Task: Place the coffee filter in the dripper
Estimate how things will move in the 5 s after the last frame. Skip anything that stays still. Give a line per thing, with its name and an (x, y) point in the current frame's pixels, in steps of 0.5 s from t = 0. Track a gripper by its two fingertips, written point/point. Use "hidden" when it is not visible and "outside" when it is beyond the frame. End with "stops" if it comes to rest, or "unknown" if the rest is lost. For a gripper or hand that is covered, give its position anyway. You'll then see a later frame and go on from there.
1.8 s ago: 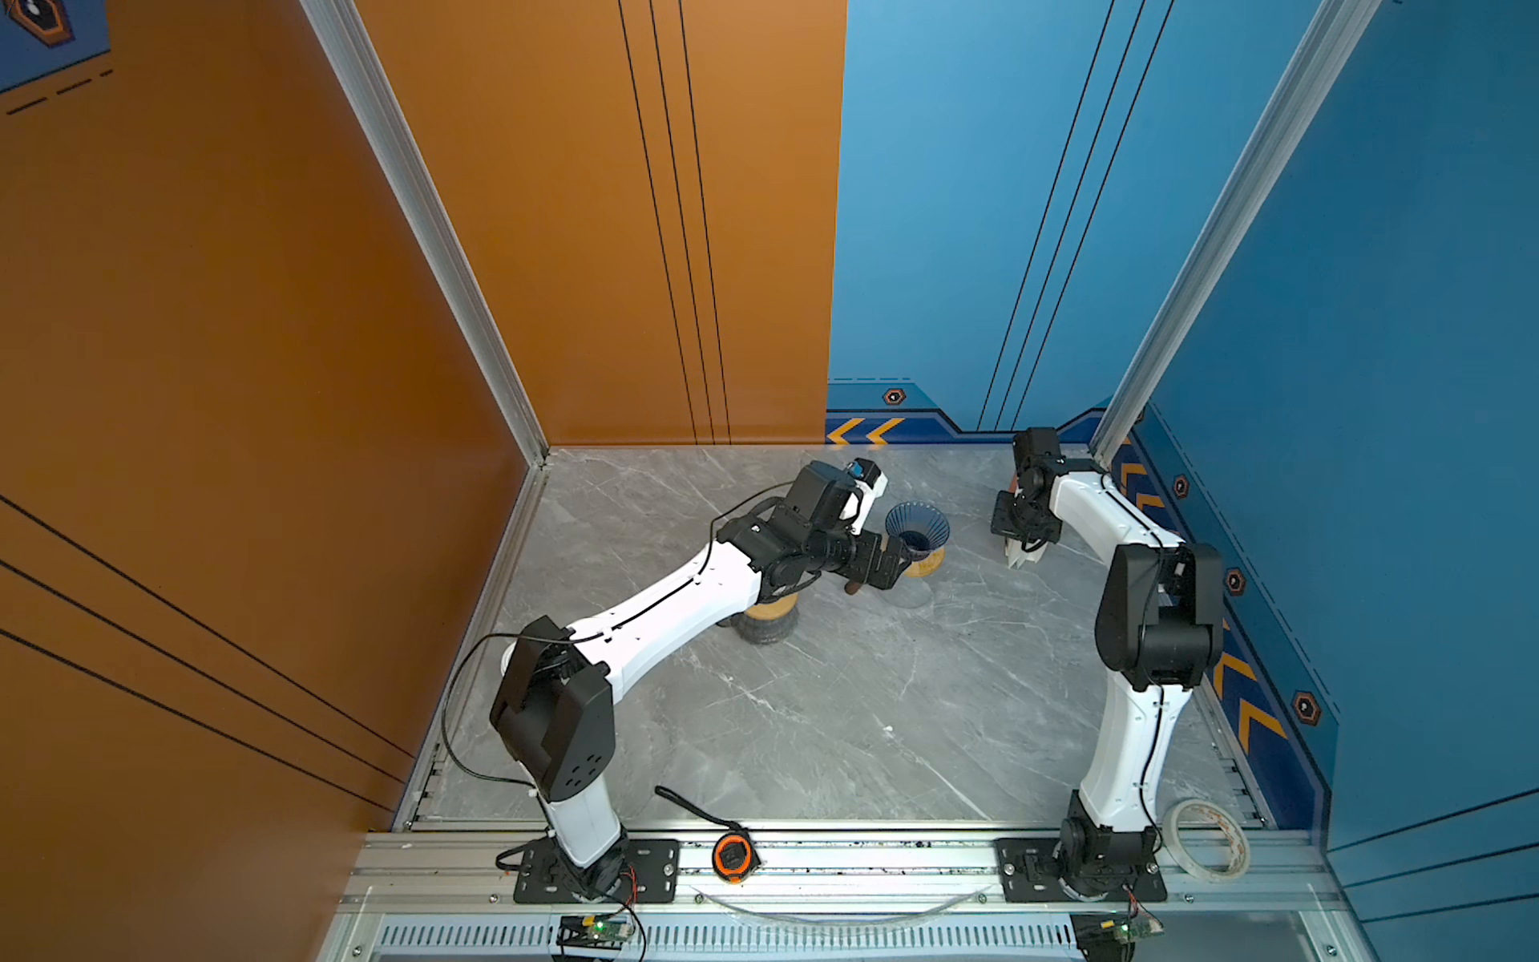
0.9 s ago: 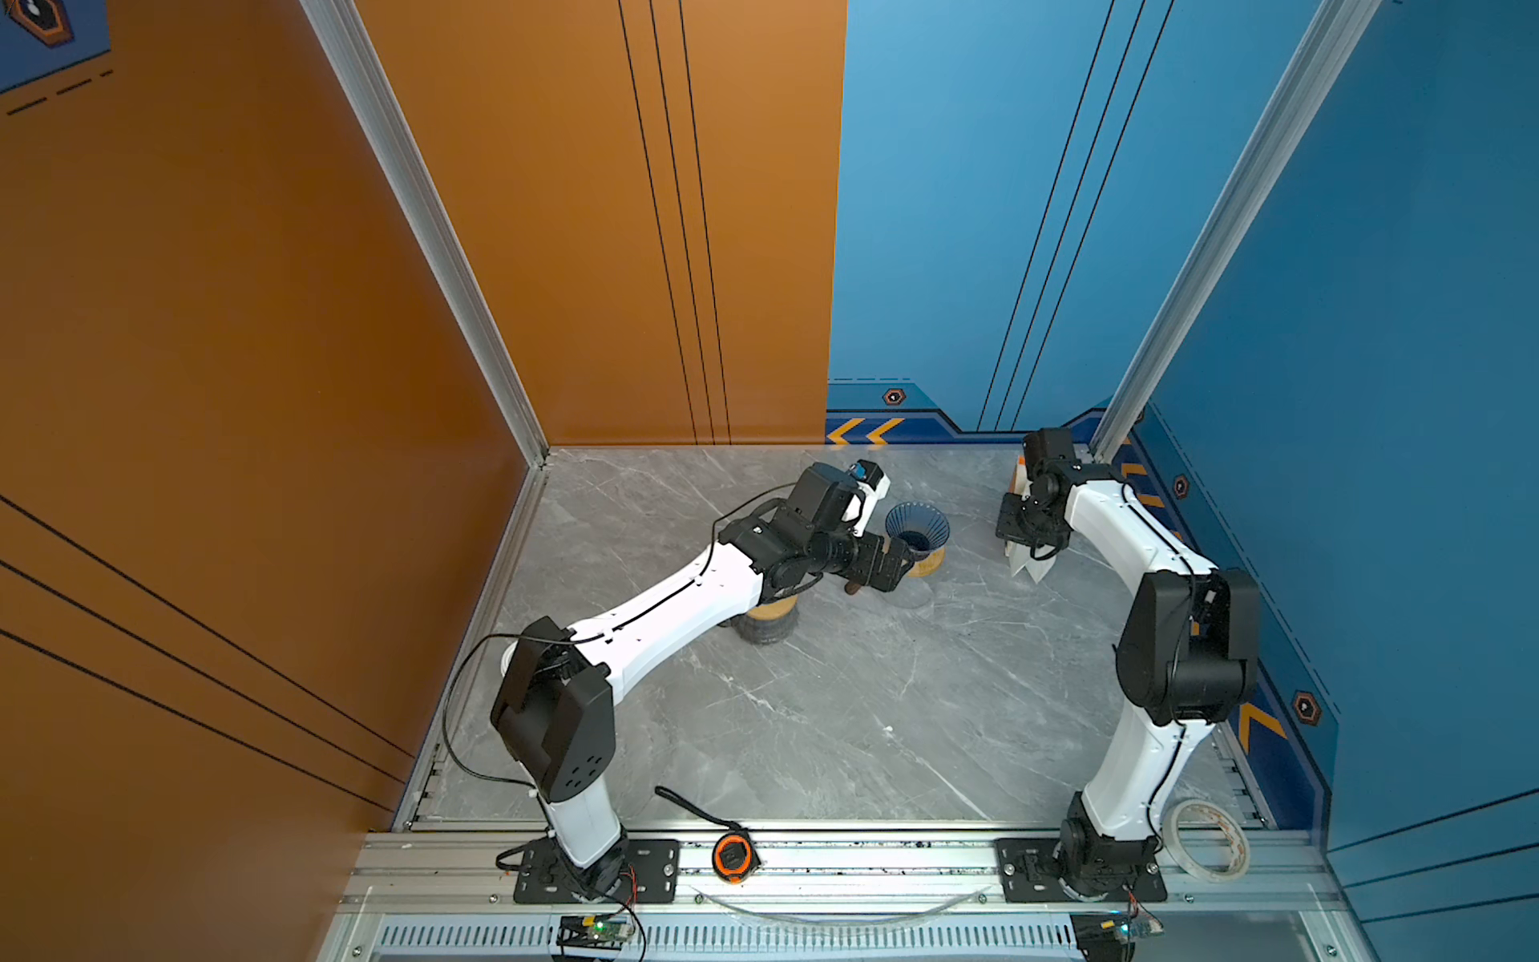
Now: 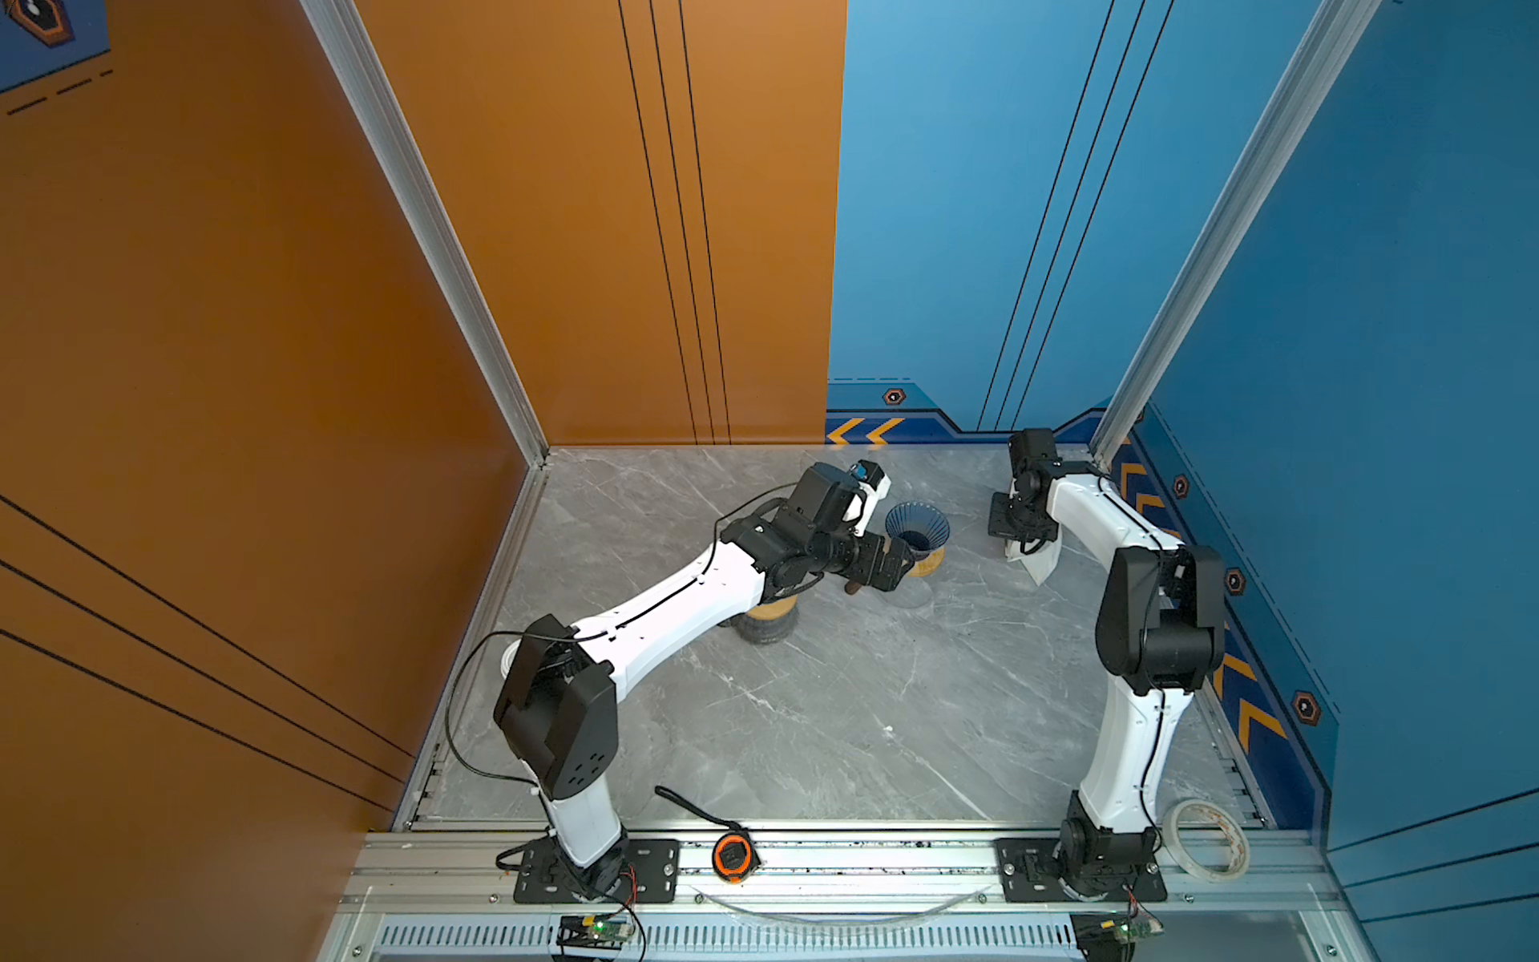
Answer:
white paper coffee filter: (1029, 546) (1027, 543) (1024, 534) (1018, 514) (1003, 492) (983, 473) (942, 494) (920, 521) stops
robot's left gripper: (863, 539)/(915, 559) (864, 537)/(915, 557) (865, 537)/(916, 557) (867, 533)/(918, 553) (869, 534)/(920, 554) (860, 527)/(914, 545) (837, 527)/(892, 542) (825, 529)/(880, 542) (820, 526)/(875, 538) (826, 520)/(881, 532) (838, 511)/(892, 522)
robot's right gripper: (1010, 531)/(1011, 532) (1009, 524)/(1011, 524) (1014, 513)/(1015, 513) (1014, 499)/(1015, 499) (1023, 477)/(1024, 477) (978, 471)/(979, 471) (935, 492)/(936, 491) (917, 503)/(918, 503) (905, 520)/(906, 520) (895, 511)/(910, 507) (897, 507)/(918, 501)

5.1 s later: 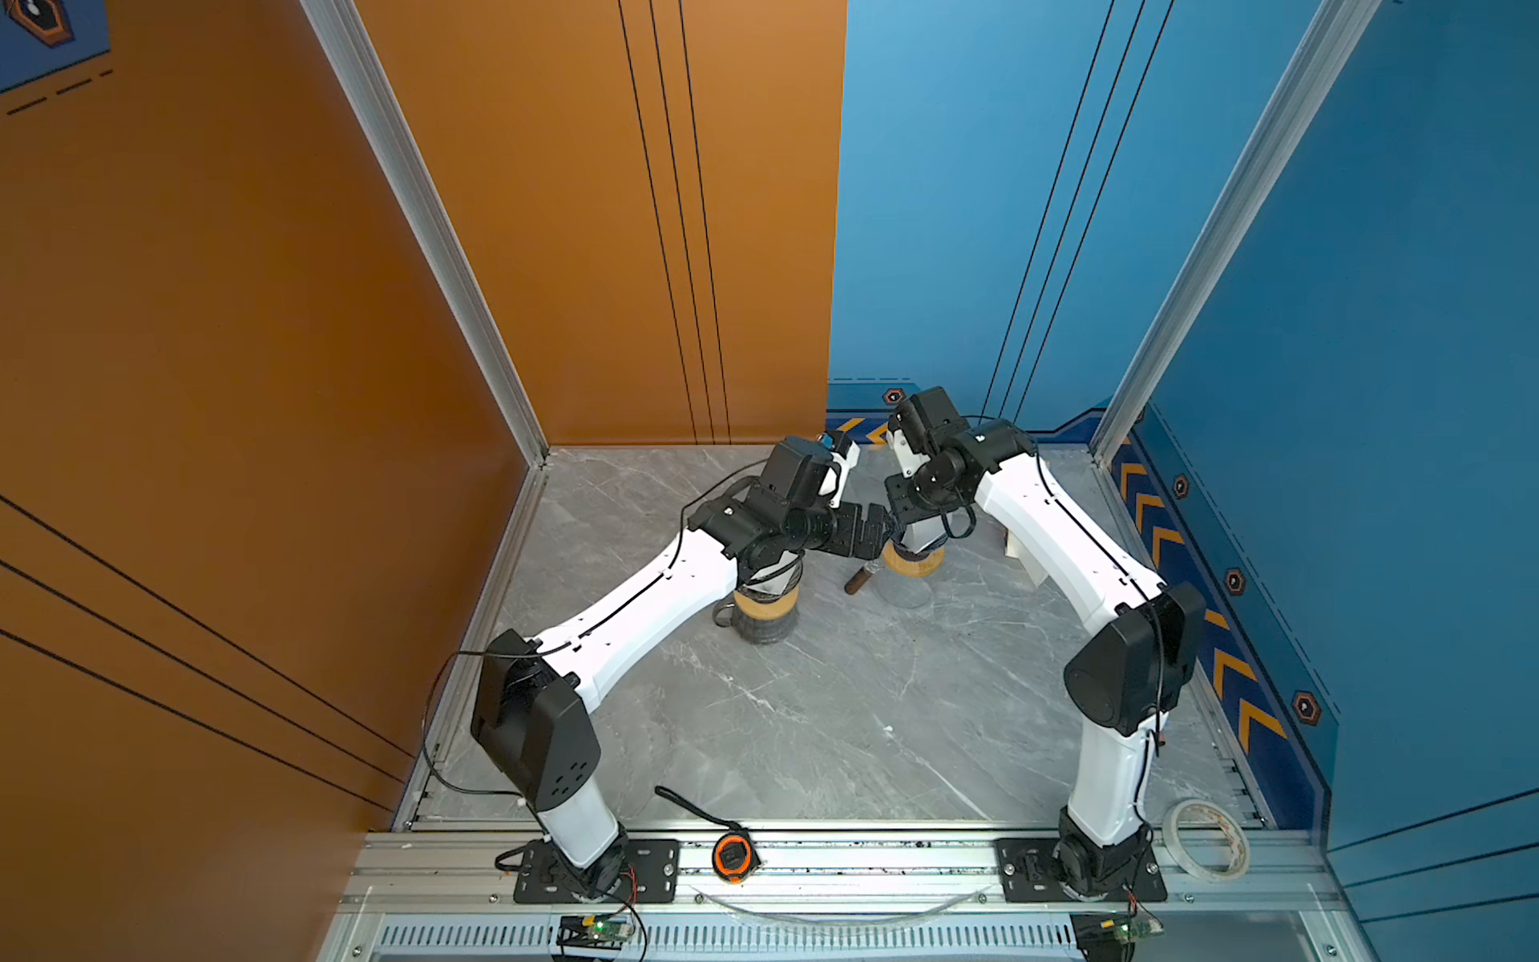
robot's left gripper: (838, 513)/(893, 524) (841, 505)/(896, 516) (854, 496)/(908, 506) (881, 486)/(924, 494) (891, 492)/(920, 497) (891, 504)/(908, 507) (883, 515)/(900, 518) stops
robot's right gripper: (897, 509)/(919, 503) (899, 498)/(928, 491) (942, 483)/(970, 482) (949, 500)/(968, 502) (944, 508)/(949, 509) (935, 508)/(936, 508) (934, 511)/(944, 509) (938, 509)/(960, 506) (940, 514)/(962, 512) (938, 520)/(960, 518) (937, 530)/(958, 529)

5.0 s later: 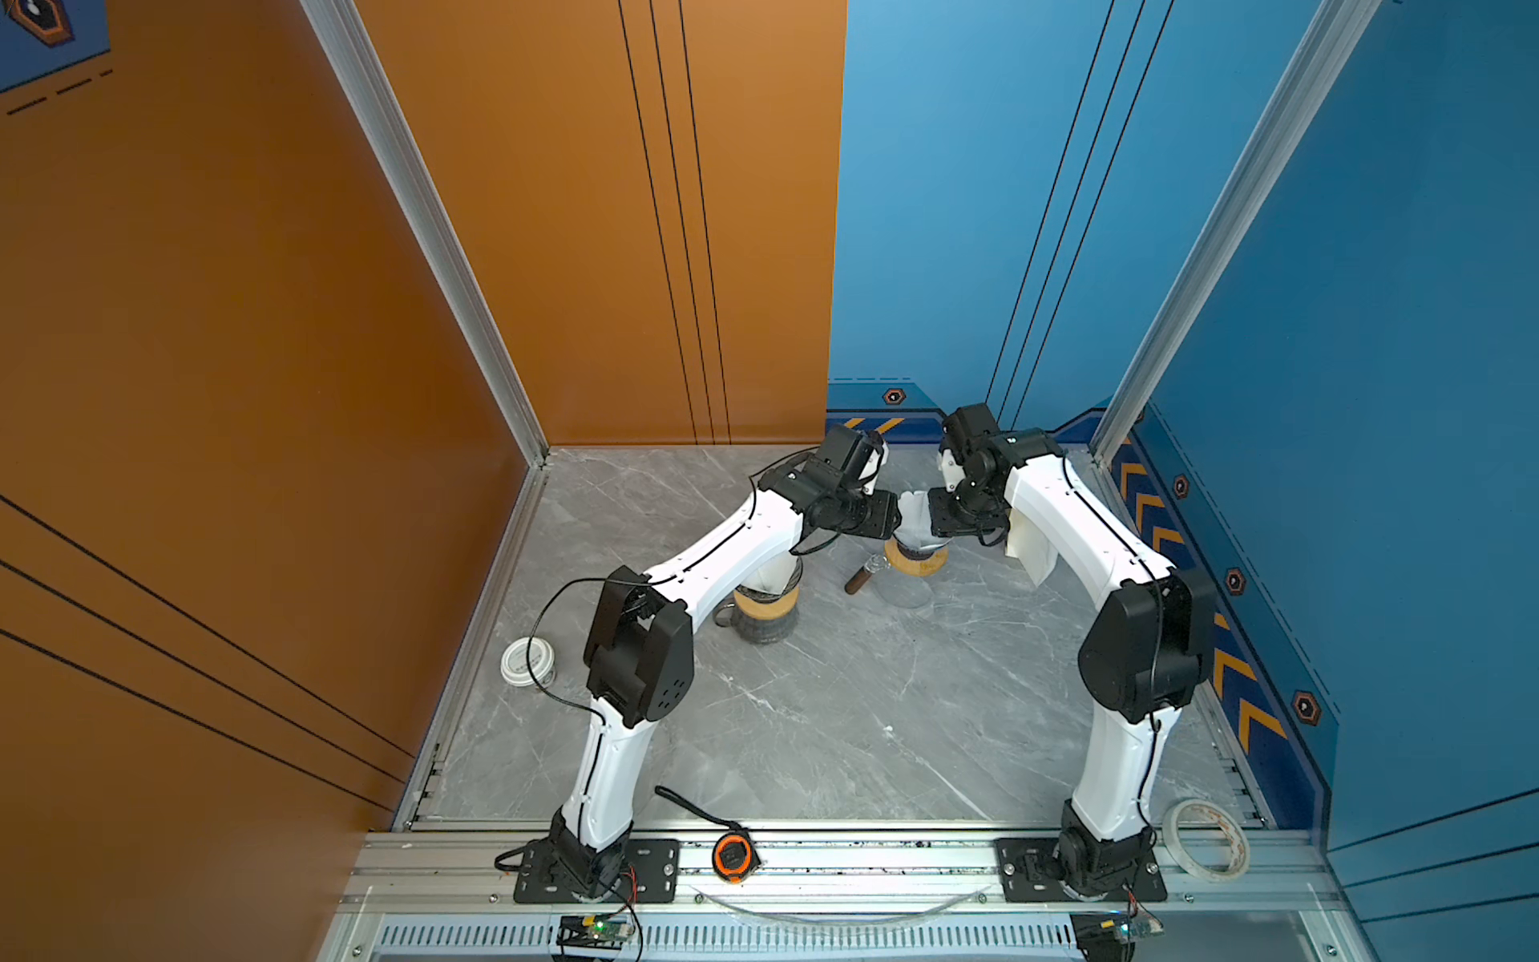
robot's left gripper: (874, 511)/(900, 514) (875, 507)/(904, 511) (868, 485)/(906, 490) (838, 476)/(896, 495) (798, 532)/(855, 556) (800, 539)/(856, 563) stops
robot's right gripper: (937, 531)/(958, 529) (929, 531)/(957, 530) (936, 513)/(969, 512) (1010, 514)/(1042, 515) (1061, 555)/(1087, 561) (1051, 554)/(1071, 560) (1046, 548)/(1062, 553) (1037, 543)/(1038, 543) (1031, 523)/(1032, 523) (1025, 519)/(1026, 519) (1017, 515)/(1033, 519)

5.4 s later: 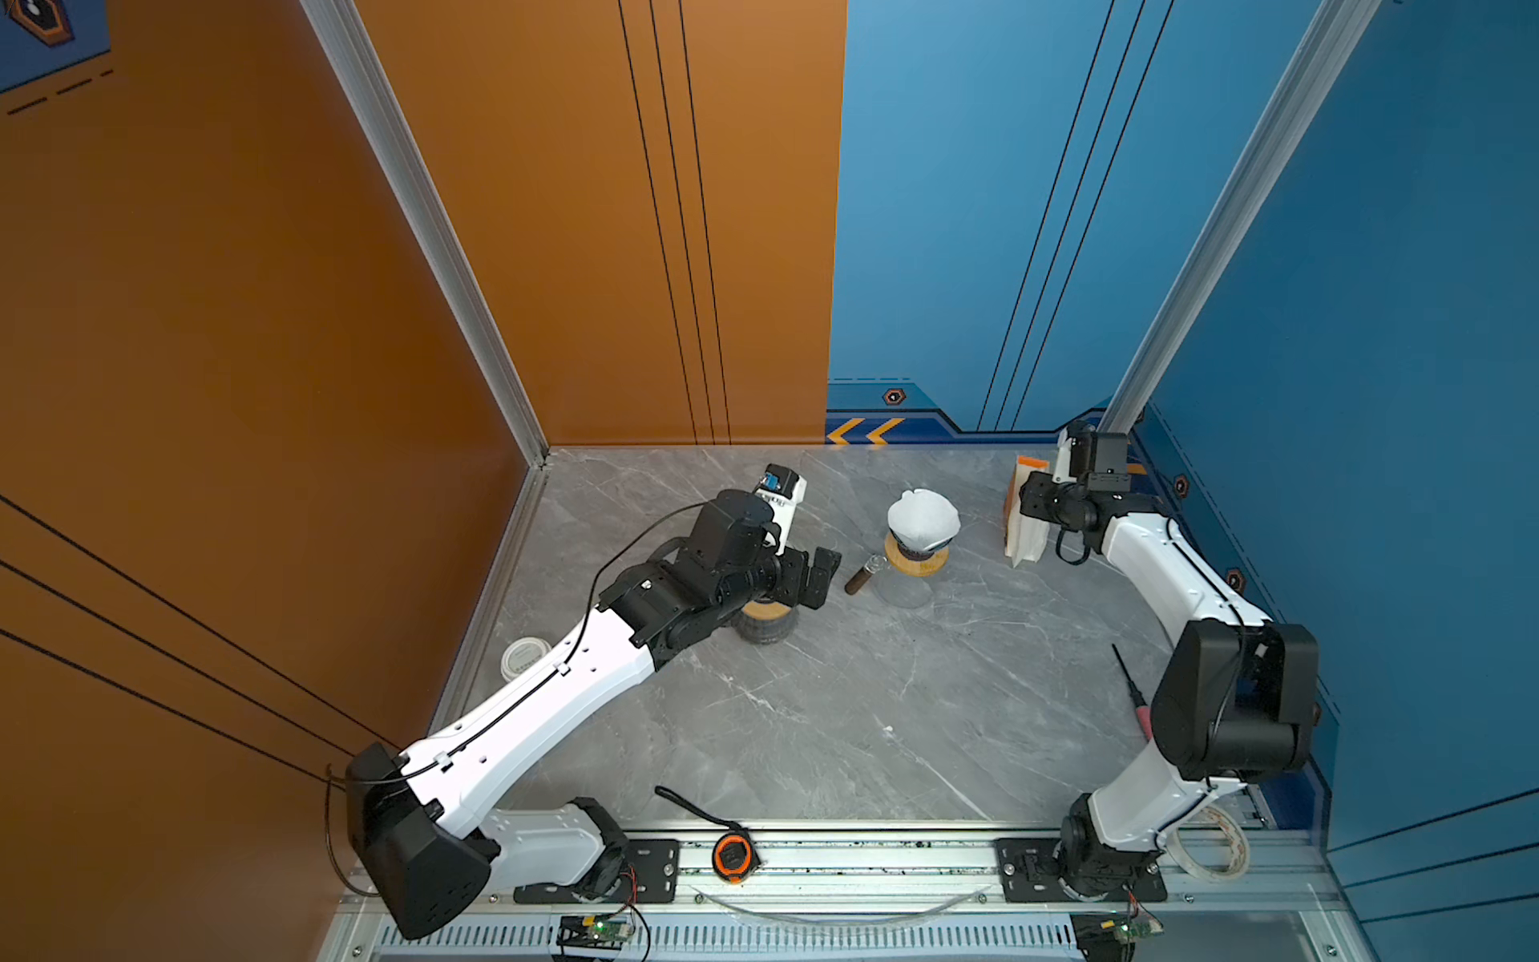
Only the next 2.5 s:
robot's left gripper: (781, 537)/(840, 558) (675, 543)/(740, 552) (589, 621)/(653, 608) (569, 619)/(631, 606) (574, 593)/(632, 580) (588, 576)/(645, 567)
robot's right gripper: (1025, 491)/(1053, 498) (1033, 518)/(1089, 531) (1020, 599)/(1082, 614) (1018, 591)/(1078, 606) (1015, 577)/(1074, 591) (1009, 569)/(1069, 581)

